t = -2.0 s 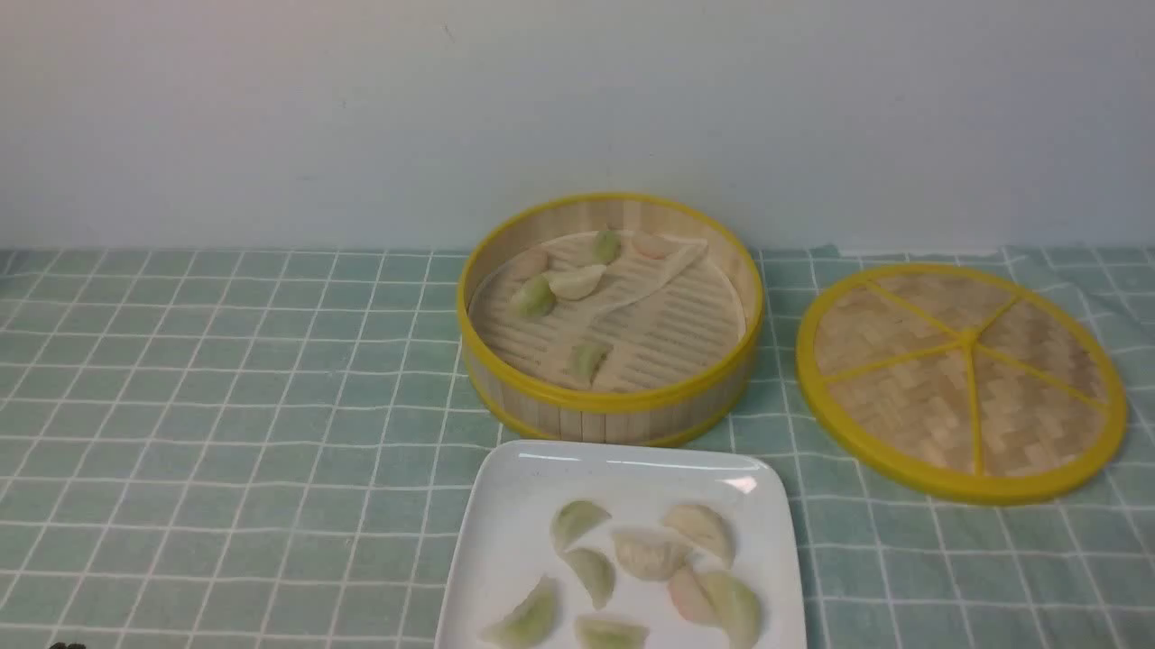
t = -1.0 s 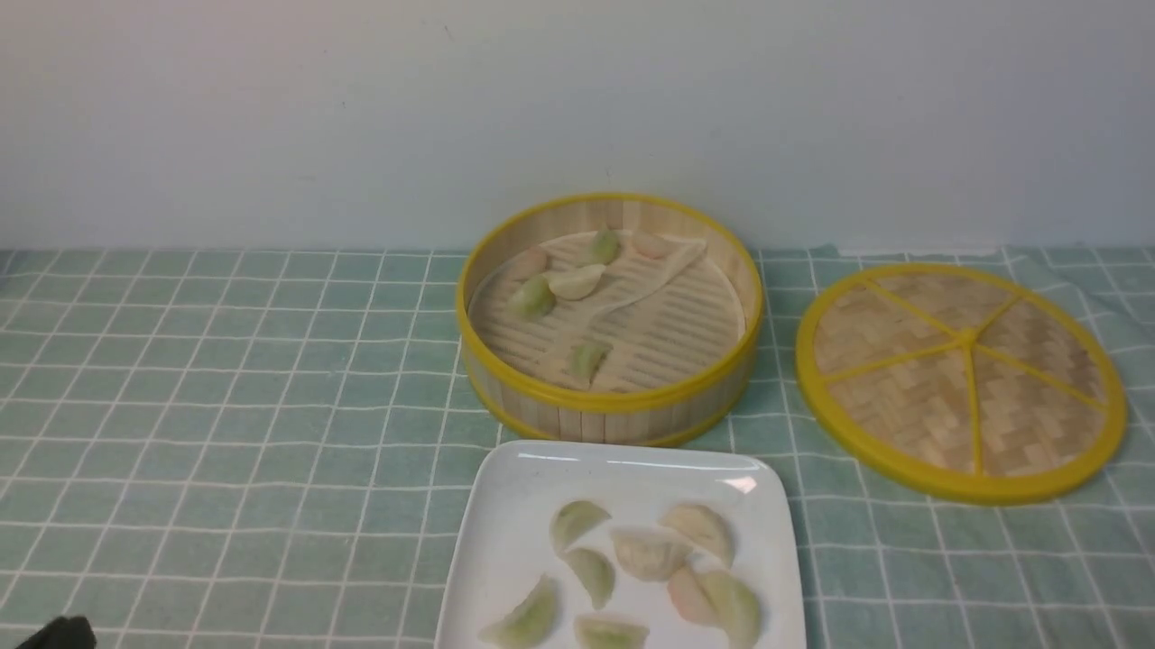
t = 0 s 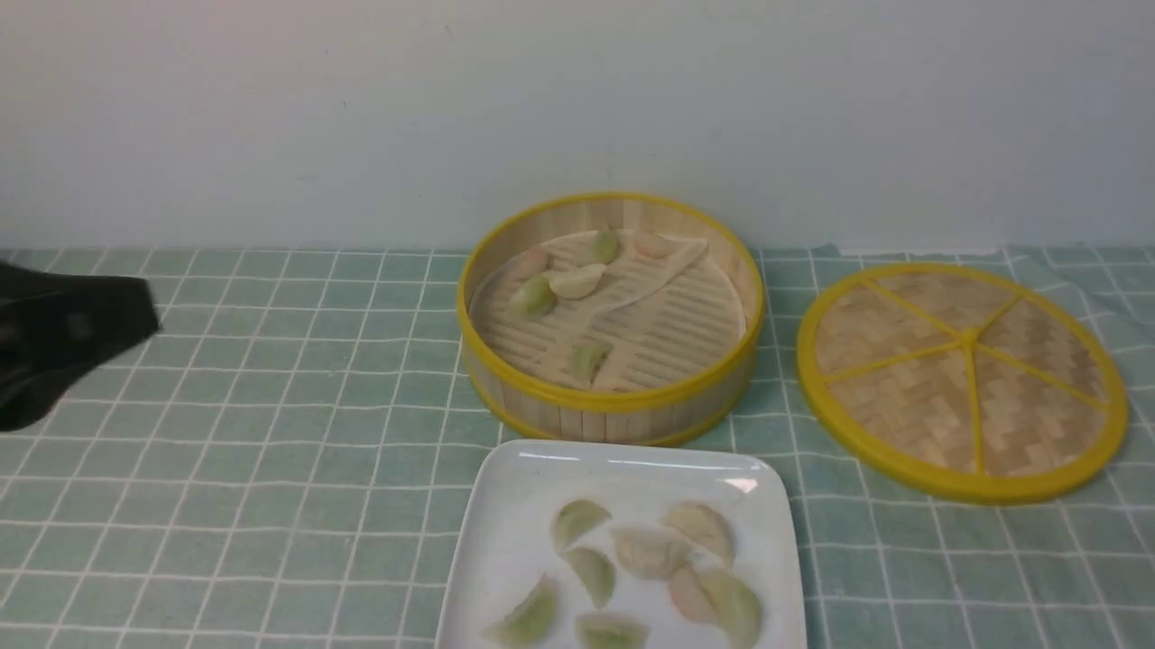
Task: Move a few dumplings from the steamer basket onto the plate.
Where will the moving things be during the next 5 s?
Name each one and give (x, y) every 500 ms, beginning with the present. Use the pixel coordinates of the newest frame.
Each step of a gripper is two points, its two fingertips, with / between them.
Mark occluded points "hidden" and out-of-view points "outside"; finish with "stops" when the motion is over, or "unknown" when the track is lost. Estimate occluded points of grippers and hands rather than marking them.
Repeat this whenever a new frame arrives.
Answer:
green dumpling: (531, 299) (531, 299) (531, 299) hidden hidden (532, 287) (608, 518) stops
robot's left gripper: (126, 280)/(126, 280) (423, 250)/(423, 250) (517, 247)/(544, 264) (526, 279)/(559, 297) (511, 244)/(538, 254) (558, 266)/(588, 279) (626, 505)/(653, 526) (580, 343)/(636, 385) (596, 277)/(601, 280) (582, 334)/(621, 350) (569, 201)/(590, 208)

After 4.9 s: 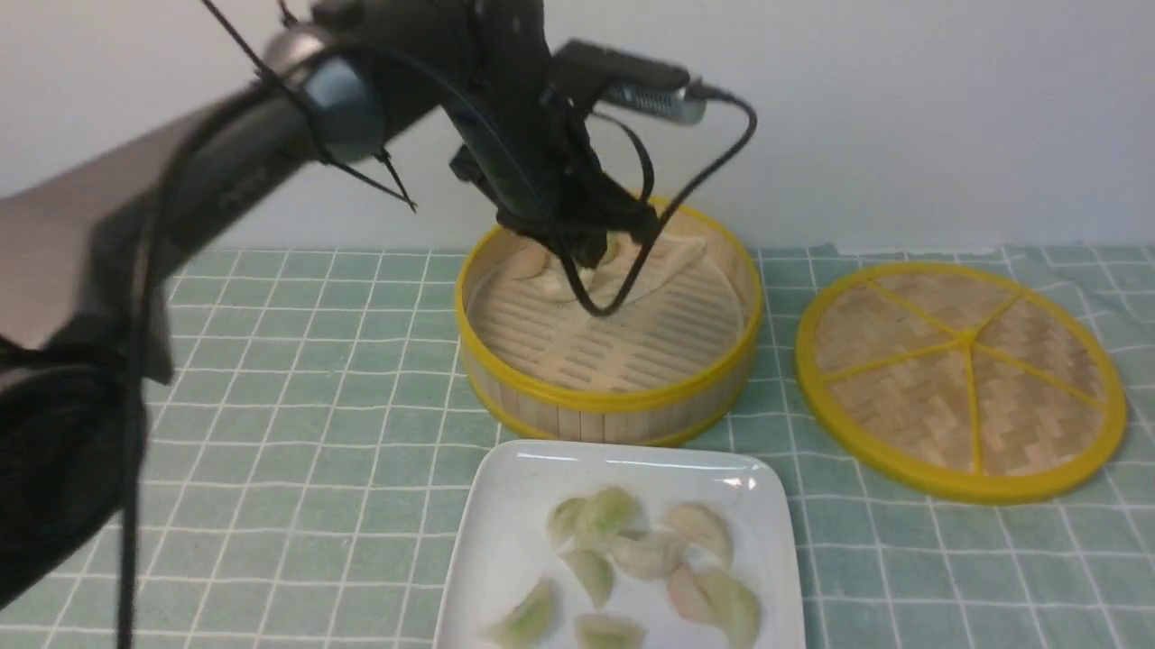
green dumpling: hidden (538, 553) (563, 577) (576, 593) stops
robot's left gripper: (585, 238)/(604, 245) (548, 368)/(571, 380) (563, 529)/(600, 551) (581, 437)/(593, 444) (348, 451)/(348, 451) (92, 548)/(92, 548) (69, 553)/(69, 553) (107, 647)/(107, 647) stops

